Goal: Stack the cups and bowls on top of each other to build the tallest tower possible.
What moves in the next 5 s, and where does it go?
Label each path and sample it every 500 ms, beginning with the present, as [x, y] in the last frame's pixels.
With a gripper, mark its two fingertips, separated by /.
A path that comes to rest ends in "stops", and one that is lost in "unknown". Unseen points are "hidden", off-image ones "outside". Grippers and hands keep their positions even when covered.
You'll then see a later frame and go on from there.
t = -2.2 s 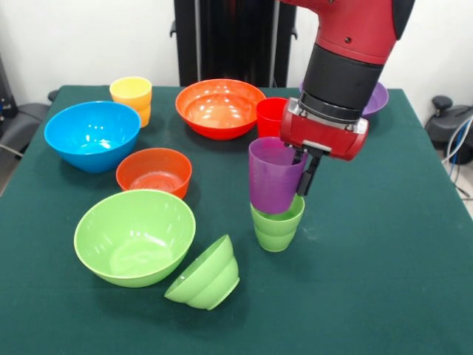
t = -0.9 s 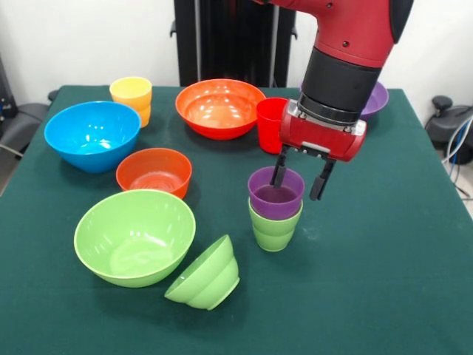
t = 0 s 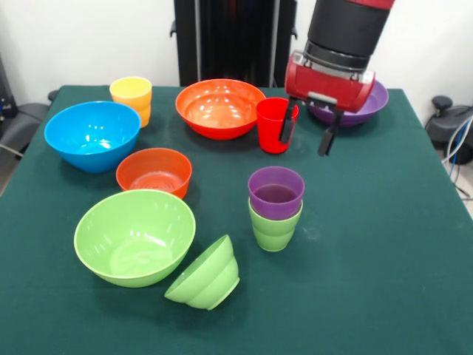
gripper: [321, 155]/[292, 146] [318, 131]/[291, 123] [331, 127]/[305, 120] [343, 126]/[318, 120] [327, 111]/[304, 106] [302, 99]/[280, 93] [294, 100]/[272, 94] [297, 107]/[275, 102] [306, 109]/[284, 104] stops

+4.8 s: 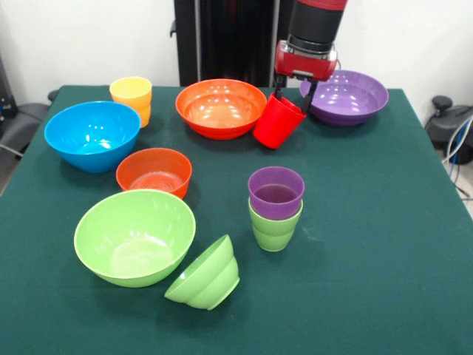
red cup: [279, 121] [279, 121] [277, 123] [268, 127] stops
gripper: [304, 111]/[282, 107] [305, 111]/[283, 106] [303, 107]/[281, 103] [295, 97]/[271, 92] [298, 92]/[274, 87] [304, 92]/[280, 87] [316, 93]/[293, 89] [314, 96]/[291, 92] [312, 97]/[289, 93] [311, 98]/[289, 94] [304, 105]/[282, 101]

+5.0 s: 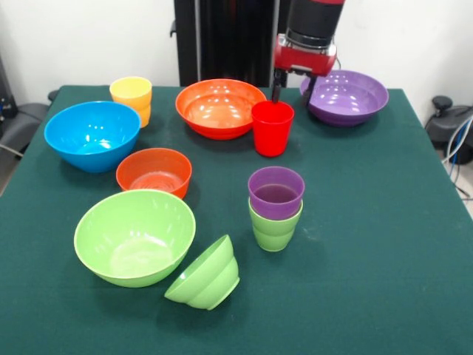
red cup: [272, 128] [276, 125] [273, 123] [272, 123] [276, 127] [274, 125] [274, 129] [273, 124] [273, 95] [290, 81] [307, 85]
gripper: [304, 105]/[282, 101] [297, 114]/[276, 109] [291, 116]/[270, 112] [291, 119]/[270, 114] [296, 119]/[274, 114] [296, 115]/[296, 115] [298, 122]/[298, 122] [297, 120]/[297, 120] [298, 93]/[298, 93] [319, 72]/[319, 72] [343, 75]/[343, 75]

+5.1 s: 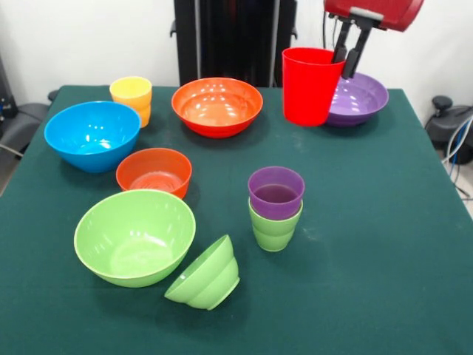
red cup: [310, 86] [267, 94] [210, 116] [201, 137] [210, 148] [224, 149] [239, 147] [252, 145] [256, 143] [269, 146] [283, 153]
gripper: [344, 75]/[344, 75] [306, 82]/[306, 82] [247, 102]/[247, 102] [236, 125]/[236, 125] [243, 139]/[243, 139] [258, 140]/[258, 140] [274, 139]/[274, 139] [285, 138]/[285, 138] [286, 137]/[286, 137] [302, 138]/[302, 138] [316, 147]/[316, 147]

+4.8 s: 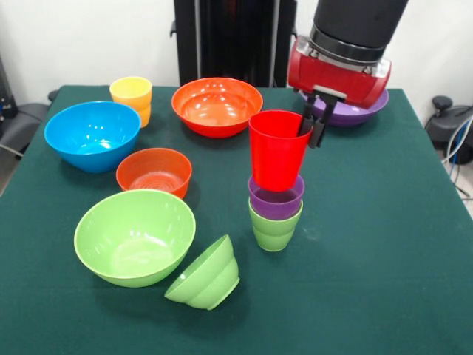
red cup: [279, 150] [290, 158] [292, 161] [288, 160] [285, 158] [284, 155] [279, 176] [275, 193] stops
gripper: [310, 144]/[310, 144] [322, 153]/[322, 153] [323, 158]/[323, 158] [319, 157]/[319, 157] [317, 154]/[317, 154] [319, 151]/[314, 150] [327, 154]/[295, 144] [326, 149]/[294, 138] [326, 138]/[294, 127] [315, 105]/[283, 94] [279, 83]/[250, 73]

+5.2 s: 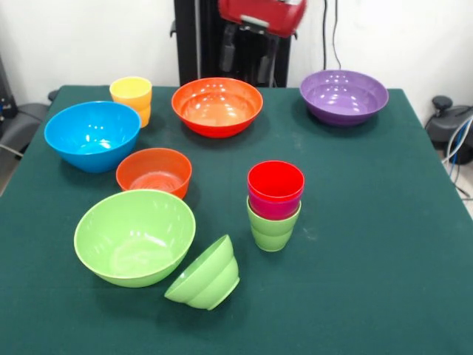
gripper: [263, 80]/[235, 71] [215, 71]/[190, 62] [186, 56]/[163, 48] [147, 55]/[124, 48] [150, 60]/[128, 55] [163, 64]/[142, 61] [163, 70]/[143, 67] [155, 73]/[136, 70] [151, 77]/[132, 74] [149, 84]/[131, 80] [151, 88]/[133, 84]

